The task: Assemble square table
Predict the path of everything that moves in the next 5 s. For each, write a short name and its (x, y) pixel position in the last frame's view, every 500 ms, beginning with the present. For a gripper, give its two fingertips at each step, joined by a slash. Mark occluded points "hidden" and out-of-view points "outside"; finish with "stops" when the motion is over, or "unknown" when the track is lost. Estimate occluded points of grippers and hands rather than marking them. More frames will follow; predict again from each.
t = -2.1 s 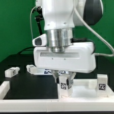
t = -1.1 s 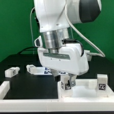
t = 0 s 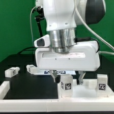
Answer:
gripper: (59, 83)/(78, 84) (60, 83)/(81, 81) (61, 83)/(76, 82) (63, 82)/(72, 83) (65, 81)/(69, 84) (66, 82)/(69, 85) (60, 84)/(79, 86) (52, 81)/(74, 80) (59, 81)/(68, 81) (60, 79)/(67, 81) (62, 79)/(62, 82)

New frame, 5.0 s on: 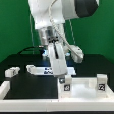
white table leg: (67, 86) (67, 86) (67, 86) (67, 86) (65, 86) (64, 85) stops
white table leg: (102, 86) (102, 86) (102, 86) (102, 86) (101, 86) (100, 86) stops
gripper: (62, 79)/(62, 82) (60, 80)/(70, 84) (56, 82)/(75, 84) (58, 83)/(76, 83) (60, 83)/(70, 84) (59, 83)/(68, 84) (56, 82)/(71, 85) (64, 70)/(81, 72) (64, 71)/(81, 73) (73, 73)/(85, 77) (73, 73)/(85, 78)

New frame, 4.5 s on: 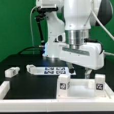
gripper: (73, 73)/(85, 77) (73, 73)/(85, 78) (80, 76)/(87, 80) (75, 81)/(82, 83) (70, 82)/(78, 84) (64, 82)/(67, 84) (67, 84)/(71, 85) (70, 77)/(72, 78) (70, 79)/(72, 81) (70, 73)/(72, 78) (73, 75)/(76, 80)

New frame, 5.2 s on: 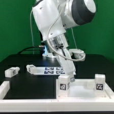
white table leg: (64, 86) (64, 86) (64, 86) (64, 86) (64, 86) (64, 86) (66, 86) (66, 86) (66, 84) (66, 79) (78, 76)
white square tabletop: (81, 91) (81, 91) (81, 91) (81, 91) (81, 91) (81, 91) (82, 91) (82, 90) (78, 88) (74, 86) (73, 84)
white table leg: (100, 86) (100, 86) (100, 86) (100, 86) (100, 86) (100, 86) (101, 85) (101, 85) (98, 80) (94, 74) (91, 68)
gripper: (69, 77)/(72, 81) (68, 80)/(70, 83) (69, 80)/(71, 83) (70, 79)/(72, 84) (75, 81)/(78, 87) (76, 83)/(77, 85) (76, 84)/(77, 84) (76, 84)/(77, 84) (69, 83)/(70, 83) (63, 83)/(64, 83) (55, 84)/(57, 84)

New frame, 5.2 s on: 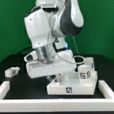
white table leg: (85, 75) (91, 71) (89, 69) (90, 71) (88, 72) (88, 73) (90, 73) (92, 74) stops
white square tabletop: (73, 83) (74, 82) (71, 82) (72, 85) (74, 88) (77, 90) (80, 90) (83, 90) (82, 91) stops
white table leg: (89, 66) (80, 66) (72, 65) (66, 67) (60, 71) (59, 73) (61, 73) (64, 74) stops
gripper: (55, 85)/(56, 84) (53, 85)/(54, 84) (52, 87)/(53, 86) (60, 90)/(61, 90) (68, 94)/(68, 93) (74, 98)/(74, 97) (86, 96)/(85, 95) (88, 99)/(87, 98) (89, 101)/(86, 96) (89, 103)/(86, 95) (87, 100)/(84, 93)

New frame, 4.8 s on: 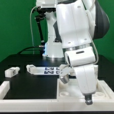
gripper: (89, 103)/(85, 95) (77, 79)/(76, 75) (69, 72)/(75, 68) (46, 60)/(59, 57) (42, 56)/(56, 53) (43, 60)/(56, 57) (47, 61)/(59, 57) (33, 61)/(44, 56) (30, 64)/(42, 60) (29, 71)/(41, 67) (30, 71)/(41, 67)

